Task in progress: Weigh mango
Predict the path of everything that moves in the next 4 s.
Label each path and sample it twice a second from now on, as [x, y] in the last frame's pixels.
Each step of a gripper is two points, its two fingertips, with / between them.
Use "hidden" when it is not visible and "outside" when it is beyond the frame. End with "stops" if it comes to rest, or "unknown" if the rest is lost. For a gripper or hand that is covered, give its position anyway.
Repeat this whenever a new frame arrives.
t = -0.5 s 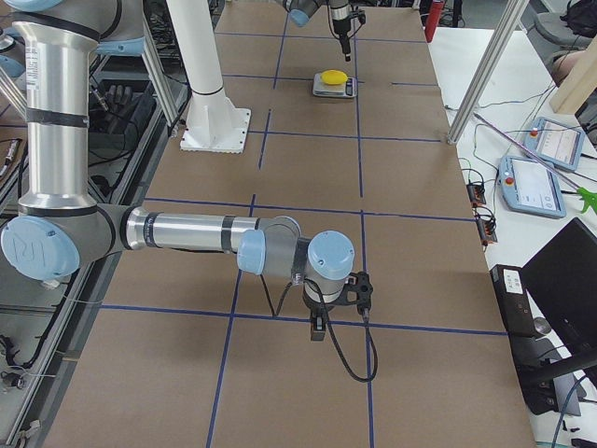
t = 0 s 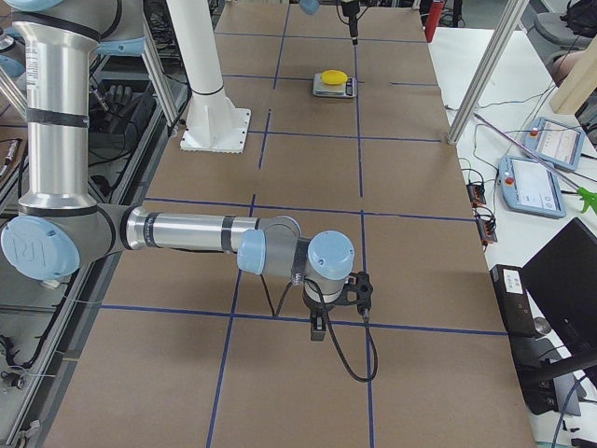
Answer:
right gripper: [355, 45]/[355, 38] [357, 38]/[357, 32] [358, 31]/[358, 25] [358, 24]/[358, 18] [355, 16]/[355, 11] [352, 8]/[352, 3] outside outside outside

